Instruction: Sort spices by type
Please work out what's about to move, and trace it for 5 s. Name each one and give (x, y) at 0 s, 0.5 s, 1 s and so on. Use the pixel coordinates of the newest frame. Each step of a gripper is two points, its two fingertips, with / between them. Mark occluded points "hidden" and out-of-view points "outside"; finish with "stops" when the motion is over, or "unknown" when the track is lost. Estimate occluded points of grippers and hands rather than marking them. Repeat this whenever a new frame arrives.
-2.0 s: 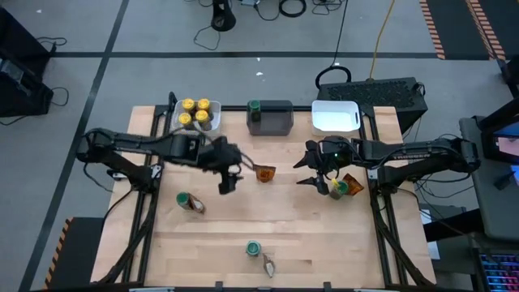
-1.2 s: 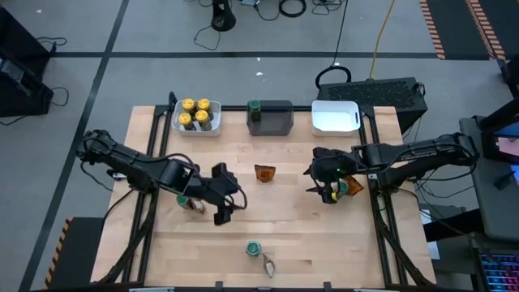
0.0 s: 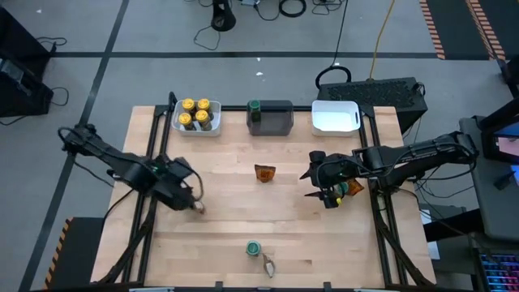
green-capped spice jar: (187, 201) (187, 201) (187, 201) (187, 201) (187, 201) (187, 201) (187, 201) (187, 201) (186, 200) (184, 199) (190, 190)
robot's left gripper: (184, 173)/(193, 187) (173, 178)/(182, 191) (173, 185)/(179, 199) (175, 187)/(180, 202) (181, 186)/(184, 202) (184, 187)/(188, 203) (185, 190)/(187, 206) (185, 189)/(188, 205) (185, 190)/(187, 204) (183, 191)/(184, 203) (181, 175)/(184, 186)
robot's right gripper: (304, 195)/(301, 180) (302, 194)/(298, 178) (300, 187)/(297, 172) stops

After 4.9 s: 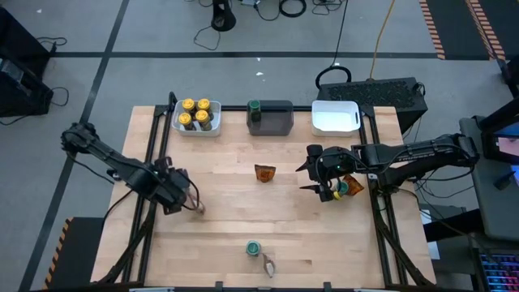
green-capped spice jar: (183, 197) (216, 163) (250, 131) (262, 118) (262, 118) (260, 122) stops
robot's left gripper: (178, 179)/(181, 191) (193, 153)/(199, 164) (242, 121)/(246, 132) (256, 103)/(260, 113) (257, 107)/(259, 116) (255, 109)/(258, 119) (253, 113)/(256, 122) (253, 112)/(256, 124) (252, 112)/(256, 124) (261, 114)/(264, 127) (301, 162)/(296, 180)
robot's right gripper: (299, 187)/(296, 172) (300, 187)/(296, 172) (305, 170)/(302, 154) (308, 158)/(308, 143) (308, 158)/(308, 142) (308, 158)/(308, 142) (307, 158)/(308, 142) (307, 158)/(308, 143) (307, 158)/(308, 143) (307, 158)/(308, 143) (312, 163)/(314, 149)

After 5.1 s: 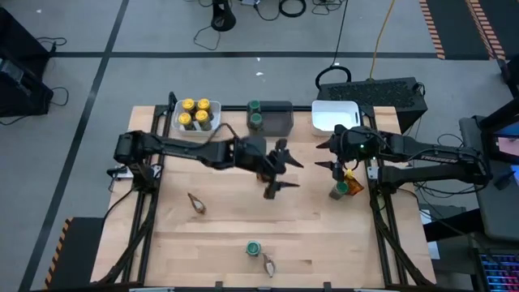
robot's left gripper: (304, 166)/(300, 185) (326, 178)/(324, 196) (341, 187)/(342, 203) (340, 186)/(340, 203) (341, 179)/(342, 196) stops
robot's right gripper: (315, 162)/(317, 148) (333, 156)/(337, 143) (337, 148)/(342, 134) (335, 145)/(341, 132) stops

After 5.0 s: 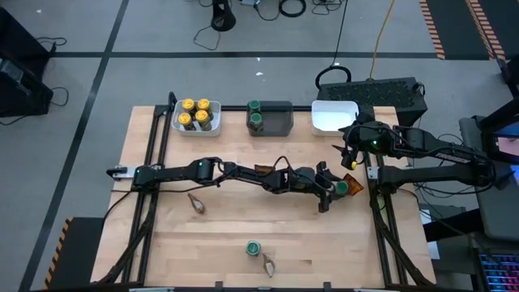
green-capped spice jar: (339, 191) (339, 192) (332, 188) (319, 163) (302, 128) (284, 103) (276, 96) (276, 99) (277, 102) (269, 93) (271, 95)
robot's left gripper: (344, 181)/(346, 196) (345, 182)/(346, 194) (343, 182)/(342, 194) (325, 155)/(325, 166) (306, 118)/(308, 128) (287, 92)/(291, 100) (279, 88)/(283, 96) (279, 93)/(282, 100) (282, 93)/(282, 99) (273, 83)/(274, 91) (273, 84)/(273, 92)

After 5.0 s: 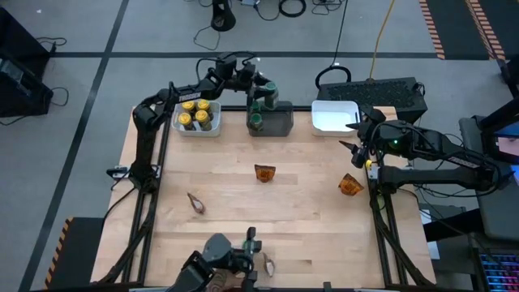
green-capped spice jar: (271, 95) (268, 94) (266, 93) (264, 92) (272, 98) (280, 104) (278, 107) (277, 110) (275, 112) (273, 115) (271, 117)
robot's left gripper: (273, 84)/(273, 92) (268, 83)/(269, 91) (269, 88)/(269, 95) (267, 83)/(268, 91) (275, 86)/(274, 94) (283, 93)/(287, 101) (279, 91)/(286, 98) (277, 97)/(284, 104) stops

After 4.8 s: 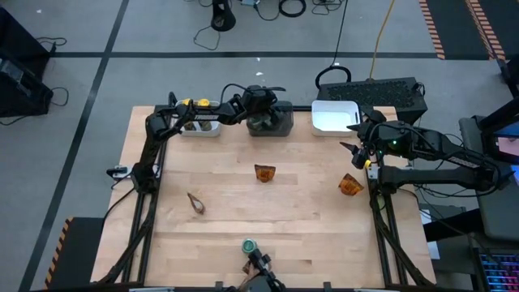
robot's left gripper: (275, 97)/(284, 107) (275, 96)/(284, 106) (271, 96)/(280, 106) (269, 104)/(278, 114) (267, 108)/(275, 118) (265, 108)/(274, 118) (263, 112)/(271, 122) (259, 115)/(267, 125) (260, 117)/(267, 127) (262, 112)/(269, 123) (263, 105)/(270, 117)

